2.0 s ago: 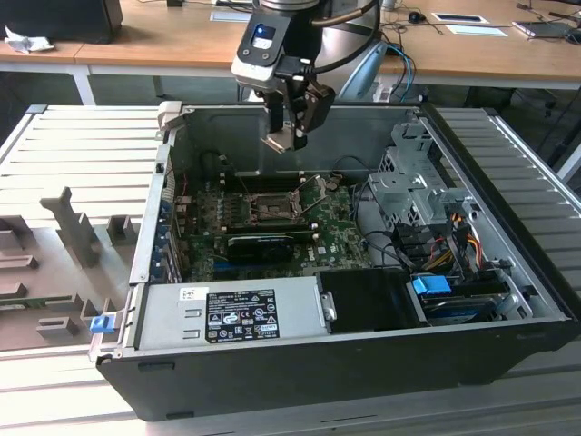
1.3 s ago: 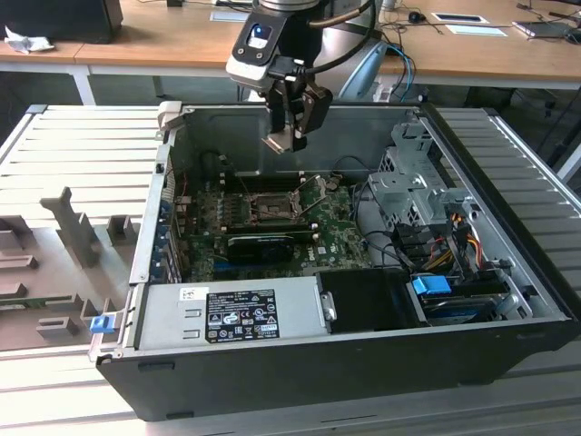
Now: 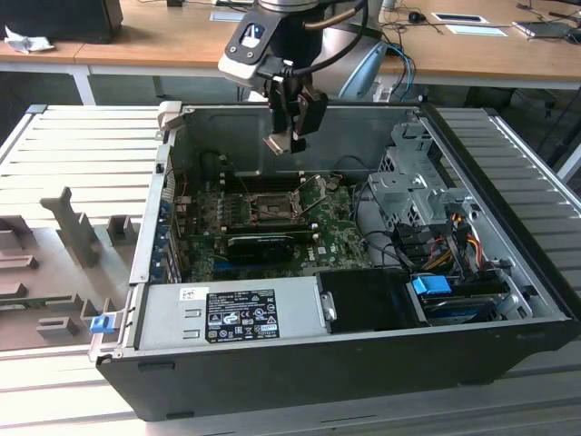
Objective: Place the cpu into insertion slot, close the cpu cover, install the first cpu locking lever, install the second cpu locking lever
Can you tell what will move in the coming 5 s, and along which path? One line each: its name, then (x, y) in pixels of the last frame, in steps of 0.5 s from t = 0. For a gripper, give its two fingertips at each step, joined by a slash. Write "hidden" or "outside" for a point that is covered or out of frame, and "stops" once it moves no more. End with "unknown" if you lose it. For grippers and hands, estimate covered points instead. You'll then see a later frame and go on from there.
square silver CPU: (285, 142) (286, 142) (286, 143) (287, 144) (287, 145) (288, 146) (288, 147) (287, 151) (287, 157) (286, 162) (286, 165)
gripper: (297, 159)/(282, 141) (297, 159)/(284, 141) (296, 160)/(285, 142) (296, 162)/(286, 142) (295, 163)/(288, 143) (294, 163)/(289, 144) (293, 165)/(289, 145) (293, 171)/(289, 151) (292, 177)/(288, 157) (292, 181)/(288, 161) (292, 184)/(288, 164)

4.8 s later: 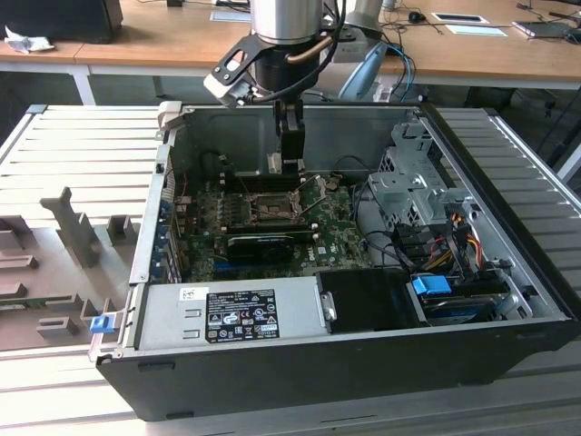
square silver CPU: (286, 163) (285, 167) (285, 171) (284, 173) (283, 177) (282, 180) (282, 184) (281, 188) (281, 192) (280, 196) (280, 198)
gripper: (292, 183)/(288, 163) (291, 186)/(288, 166) (291, 190)/(287, 171) (291, 192)/(287, 172) (290, 196)/(286, 176) (288, 198)/(285, 178) (288, 201)/(285, 181) (287, 207)/(284, 187) (286, 212)/(283, 192) (286, 217)/(283, 197) (286, 217)/(282, 197)

